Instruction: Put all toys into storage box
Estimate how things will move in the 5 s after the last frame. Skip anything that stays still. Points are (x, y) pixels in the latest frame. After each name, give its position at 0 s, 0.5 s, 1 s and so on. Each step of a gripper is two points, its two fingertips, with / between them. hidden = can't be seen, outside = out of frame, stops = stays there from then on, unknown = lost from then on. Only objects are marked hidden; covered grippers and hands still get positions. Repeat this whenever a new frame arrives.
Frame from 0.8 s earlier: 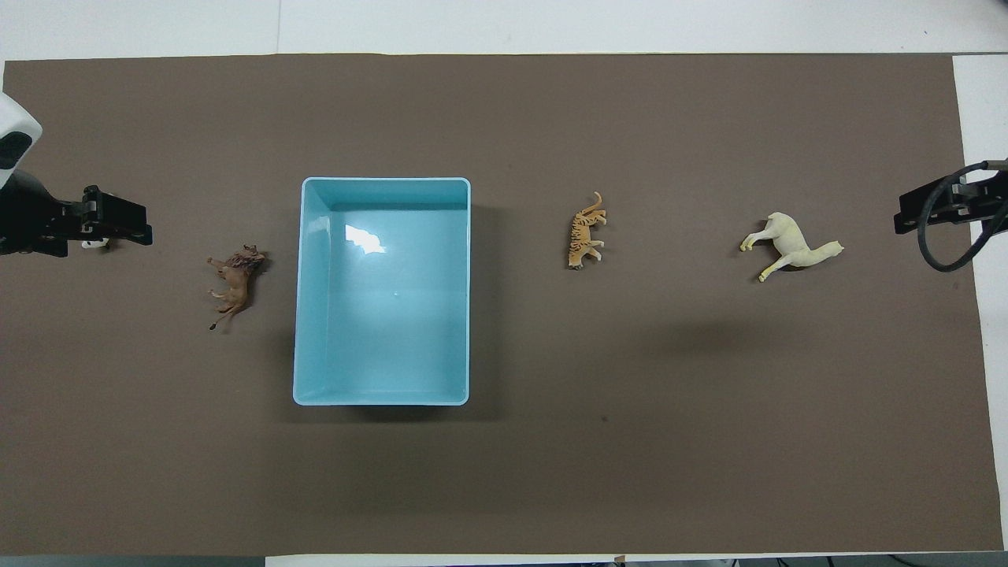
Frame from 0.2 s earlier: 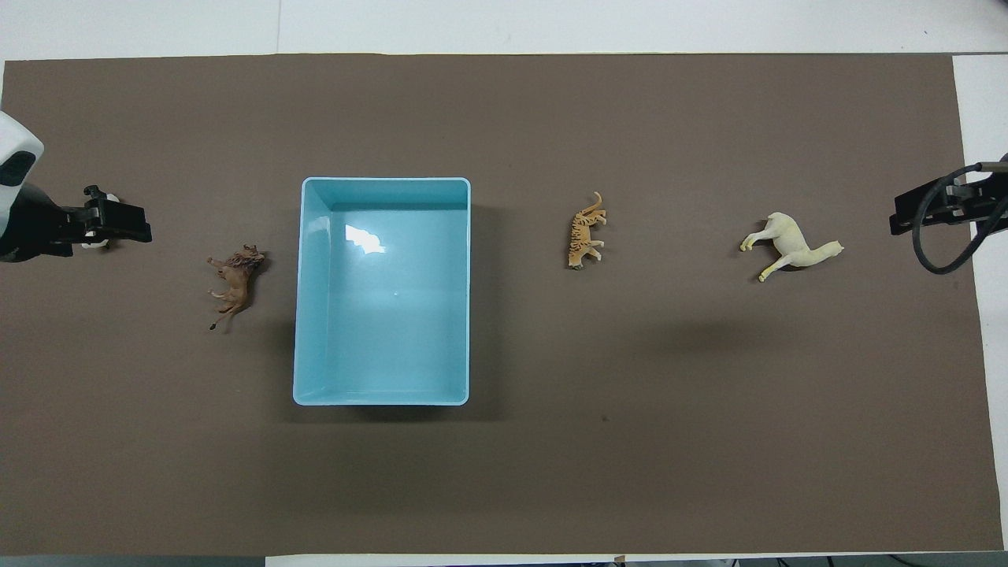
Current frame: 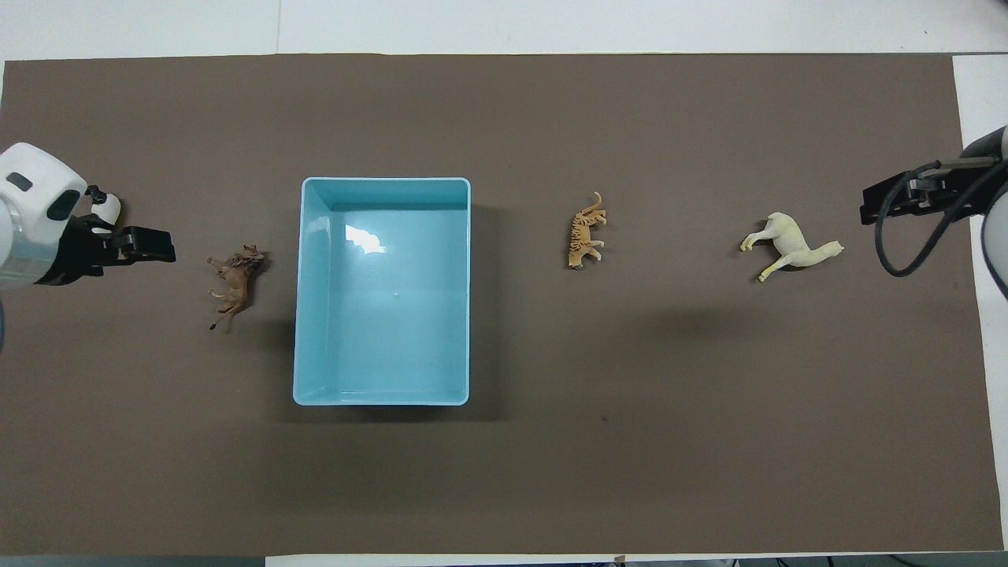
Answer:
brown toy lion: (236, 282) (236, 282) (236, 282) (239, 278) (231, 261) (269, 238) (350, 243) (387, 258) hidden (387, 250) (387, 250)
cream toy horse: (789, 246) (789, 246) (789, 246) (789, 246) (792, 243) (778, 210) (732, 178) (587, 193) (435, 242) (379, 313) (375, 345)
robot's left gripper: (163, 251)/(95, 265) (236, 272)/(177, 281) (247, 272)/(191, 280) (260, 275)/(211, 281) (243, 265)/(224, 270) (243, 215)/(223, 226) (374, 238)/(347, 255) (328, 226)/(273, 260) (139, 214)/(76, 232) (118, 211)/(58, 210) (101, 205)/(42, 199)
robot's right gripper: (945, 212)/(865, 215) (857, 186)/(797, 206) (818, 195)/(771, 228) (815, 218)/(770, 247) (804, 229)/(768, 251) (797, 214)/(774, 224) (734, 178)/(707, 180) (612, 207)/(584, 201) (459, 246)/(432, 233) (397, 307)/(349, 284) (561, 202)/(494, 187)

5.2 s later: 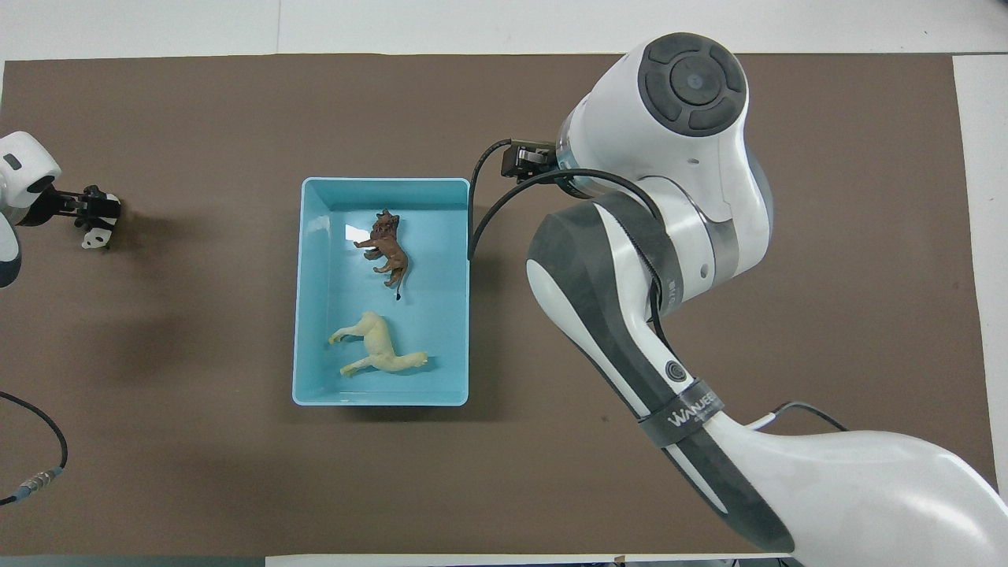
black and white toy panda: (99, 219) (96, 222) (106, 212) (173, 201) (306, 236) (348, 266) (342, 290) stops
orange toy tiger: hidden hidden hidden hidden (583, 238) hidden (365, 252) (378, 275) stops
robot's left gripper: (106, 207)/(49, 201) (116, 219)/(66, 214) (112, 222)/(96, 221) (170, 185)/(167, 185) (322, 238)/(317, 239) (349, 253)/(292, 273) (214, 227)/(145, 256) (109, 248)/(29, 265) (128, 255)/(49, 265) (126, 252)/(46, 257) (126, 251)/(46, 256)
robot's right gripper: (588, 189)/(522, 177) (595, 212)/(533, 203) (607, 226)/(550, 224) (600, 236)/(547, 234) (586, 238)/(564, 237) (572, 214)/(551, 210) (401, 240)/(378, 230) (427, 270)/(367, 245) (640, 207)/(563, 203) (859, 181)/(785, 182) (895, 193)/(821, 193)

